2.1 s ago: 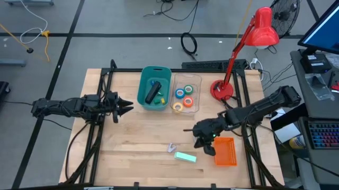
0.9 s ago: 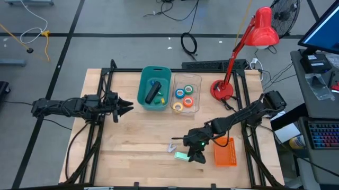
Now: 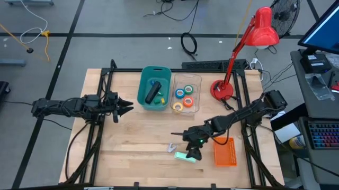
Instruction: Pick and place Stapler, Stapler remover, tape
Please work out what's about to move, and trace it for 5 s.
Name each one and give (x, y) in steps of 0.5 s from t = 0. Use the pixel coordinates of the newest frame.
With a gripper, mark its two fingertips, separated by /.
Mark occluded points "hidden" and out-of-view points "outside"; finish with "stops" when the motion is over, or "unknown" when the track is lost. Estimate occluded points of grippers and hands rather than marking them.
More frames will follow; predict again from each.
mint green stapler: (185, 157) (185, 157) (185, 157) (185, 157) (185, 157) (185, 157) (185, 153) (181, 142) (164, 119) (154, 108) (152, 107)
robot's left gripper: (134, 104)/(134, 108) (134, 103)/(134, 107) (133, 103)/(134, 107) (133, 103)/(134, 107) (133, 103)/(134, 107) (133, 103)/(134, 107) (133, 103)/(134, 107) (135, 103)/(134, 107) (140, 106)/(140, 109) (142, 104)/(140, 108) (147, 103)/(145, 106)
robot's right gripper: (186, 158)/(187, 151) (191, 159)/(192, 150) (191, 158)/(193, 149) (191, 162)/(192, 153) (190, 161)/(192, 152) (190, 160)/(191, 152) (191, 157)/(191, 153) (192, 150)/(192, 146) (168, 126)/(169, 122) (157, 117)/(157, 115) (154, 114)/(154, 112)

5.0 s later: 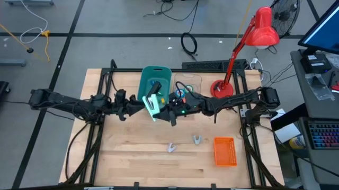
mint green stapler: (151, 107) (154, 106) (154, 106) (154, 103) (155, 99) (155, 100) (155, 100) (155, 100) (154, 97) (152, 92) (149, 82)
robot's left gripper: (146, 104)/(144, 107) (152, 103)/(150, 106) (152, 105)/(149, 109) (151, 104)/(147, 109) (152, 99)/(148, 105) (152, 95)/(149, 102) (155, 95)/(152, 102) (160, 97)/(158, 104) (159, 99)/(159, 102) (157, 91)/(156, 93) (149, 78)/(150, 79)
robot's right gripper: (154, 114)/(154, 112) (154, 114)/(154, 112) (154, 113)/(154, 111) (154, 110)/(154, 108) (153, 107)/(154, 105) (153, 108)/(154, 106) (153, 108)/(154, 106) (153, 108)/(154, 106) (153, 107)/(154, 106) (153, 108)/(154, 104) (154, 106)/(154, 102)

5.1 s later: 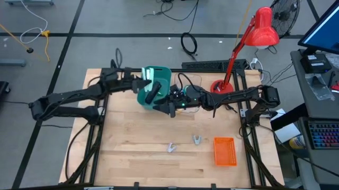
mint green stapler: (148, 79) (152, 81) (156, 83) (158, 85) (159, 88) (160, 90) (160, 90) (160, 91) (160, 95) (160, 98) (160, 98)
robot's left gripper: (151, 79)/(151, 80) (158, 85)/(159, 86) (164, 85)/(165, 85) (158, 85)/(161, 85) (159, 91)/(162, 92) (161, 92)/(164, 92) (160, 92)/(163, 92) (159, 92)/(163, 92) (159, 89)/(165, 90) (158, 80)/(162, 81) (150, 75)/(153, 77)
robot's right gripper: (154, 106)/(154, 102) (160, 102)/(160, 96) (171, 91)/(173, 85) (173, 86)/(174, 80) (173, 87)/(174, 81) (173, 88)/(174, 82) (173, 88)/(174, 82) (173, 88)/(174, 82) (173, 88)/(174, 82) (173, 88)/(174, 82) (175, 93)/(176, 85)

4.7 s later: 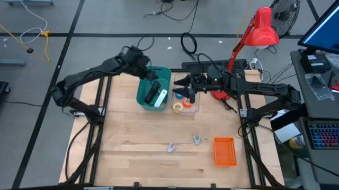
robot's left gripper: (155, 76)/(159, 77) (147, 75)/(149, 78) (136, 78)/(138, 82) (130, 88)/(131, 92) (127, 95)/(127, 99) stops
robot's right gripper: (173, 89)/(174, 83) (176, 92)/(177, 85) (184, 104)/(184, 97) (196, 122)/(195, 116) (198, 139)/(196, 133) (201, 141)/(200, 134) (199, 141)/(197, 134) (200, 144)/(197, 138) (198, 142)/(197, 139) (198, 142)/(197, 138) (198, 137)/(198, 133)

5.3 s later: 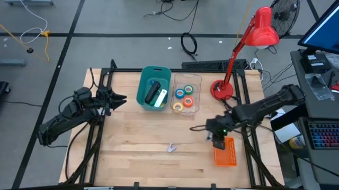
light blue staple remover: (210, 136) (220, 150) hidden hidden hidden hidden hidden hidden hidden hidden hidden
robot's right gripper: (212, 141)/(213, 138) (224, 156)/(226, 152) (226, 158)/(228, 155) (224, 159)/(227, 156) (224, 161)/(228, 157) (223, 157)/(226, 154) (228, 164)/(231, 162) (227, 166)/(231, 163) (221, 161)/(225, 158) (216, 153)/(220, 150) (216, 152)/(219, 151)

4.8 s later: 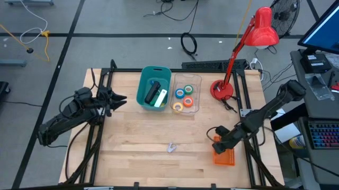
lavender staple remover: (172, 148) (172, 148) (172, 148) (172, 148) (172, 148) (172, 148) (172, 148) (172, 146) hidden (183, 132) (197, 142)
robot's right gripper: (216, 152)/(220, 150) (201, 145)/(202, 144) (185, 147)/(186, 144) (176, 148)/(176, 145) (173, 149)/(171, 145) (175, 151)/(172, 145) (177, 152)/(173, 147) (175, 150)/(173, 145) (174, 147)/(173, 146) (174, 140)/(174, 138) (199, 152)/(200, 150)

